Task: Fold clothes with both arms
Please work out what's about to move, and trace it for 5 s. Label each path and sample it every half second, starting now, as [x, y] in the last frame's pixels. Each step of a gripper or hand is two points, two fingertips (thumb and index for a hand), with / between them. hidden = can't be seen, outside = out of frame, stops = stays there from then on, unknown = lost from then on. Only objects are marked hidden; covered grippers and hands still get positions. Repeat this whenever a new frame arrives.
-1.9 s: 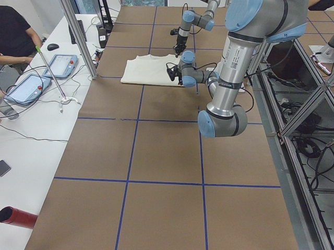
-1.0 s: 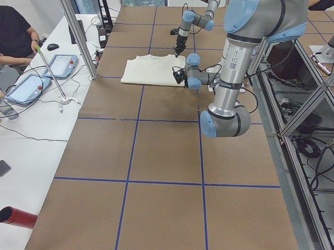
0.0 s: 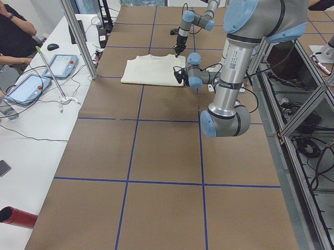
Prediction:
cream shirt: [154, 71] [158, 71] [165, 72] [160, 73] [154, 73] [149, 73] stops
robot's left gripper: [185, 84]/[185, 83] [190, 73]/[189, 72] [192, 59]/[191, 59] [165, 60]/[165, 60] [147, 67]/[147, 66] [127, 75]/[127, 73] [127, 74]/[126, 67] [135, 76]/[134, 71] [136, 77]/[135, 72] [138, 78]/[137, 73] [141, 75]/[140, 70]
robot's right gripper: [176, 58]/[177, 58] [179, 58]/[180, 58] [183, 52]/[184, 52] [168, 52]/[168, 51] [155, 56]/[156, 56] [142, 57]/[143, 57] [132, 50]/[140, 46] [138, 56]/[144, 52] [141, 63]/[147, 59] [142, 65]/[149, 61] [142, 65]/[147, 62]

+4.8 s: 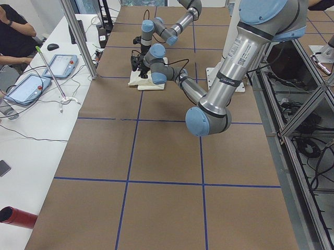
hand on the left: [2, 10]/[0, 8] [2, 10]/[0, 8] [2, 10]/[0, 8] [2, 11]/[0, 8] [2, 11]/[0, 9] [2, 12]/[0, 9] [2, 12]/[0, 10] [2, 13]/[0, 10] [2, 13]/[0, 10] [2, 21]/[0, 19] [1, 35]/[0, 37]
robot's left gripper: [140, 76]/[139, 71] [141, 74]/[140, 69] [141, 74]/[140, 68] [142, 74]/[141, 68] [143, 75]/[141, 70] [146, 82]/[145, 77] [145, 82]/[145, 82] stops
robot's right gripper: [141, 65]/[148, 61] [143, 64]/[145, 63] [142, 62]/[142, 62] [138, 56]/[138, 56] [138, 57]/[138, 56] [135, 56]/[138, 54] [136, 55]/[136, 55] [133, 56]/[139, 53] [134, 59]/[141, 55] [139, 62]/[142, 60] [141, 60]/[141, 60]

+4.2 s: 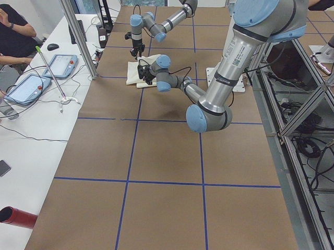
hand on the left: [3, 13]/[0, 10] [2, 28]/[0, 28] [1, 42]/[0, 45] [1, 53]/[0, 58] stops
robot's left gripper: [144, 80]/[144, 80] [145, 80]/[145, 80] [147, 80]/[147, 80] [148, 82]/[148, 82] [152, 79]/[152, 79] [161, 75]/[161, 75] [172, 71]/[172, 71] [166, 66]/[166, 66] [159, 70]/[159, 70] [157, 74]/[157, 74] [157, 78]/[157, 78]
robot's right gripper: [137, 60]/[141, 58] [141, 61]/[141, 60] [140, 60]/[140, 60] [140, 60]/[140, 59] [139, 59]/[139, 59] [139, 59]/[139, 59] [139, 59]/[139, 59] [139, 59]/[139, 59] [135, 55]/[139, 53] [133, 51]/[141, 47] [133, 50]/[140, 46]

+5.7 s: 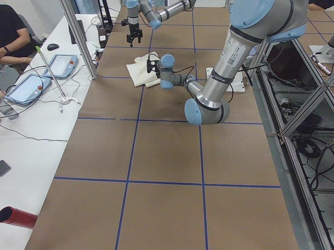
robot's left gripper: [156, 72]/[156, 72] [153, 75]/[153, 75] [155, 81]/[155, 81] [158, 79]/[158, 79] [157, 78]/[157, 78] [146, 97]/[146, 96] [125, 123]/[125, 122] [113, 140]/[119, 130] [117, 156]/[124, 140] [125, 171]/[131, 154] [127, 171]/[133, 154]
robot's right gripper: [132, 47]/[140, 44] [132, 47]/[140, 43] [132, 46]/[139, 43] [133, 45]/[141, 41] [139, 35]/[145, 32] [147, 21]/[150, 17] [155, 14]/[155, 10] [157, 10]/[157, 6] [159, 10]/[159, 6] stops

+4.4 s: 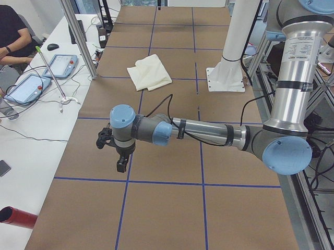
robot's left gripper: [123, 169]/[130, 152] [127, 172]/[133, 155] [126, 168]/[132, 151] [128, 166]/[134, 149] [134, 170]/[139, 153] [137, 171]/[142, 153] [139, 168]/[143, 151] [147, 170]/[151, 152] [154, 171]/[156, 153] stops

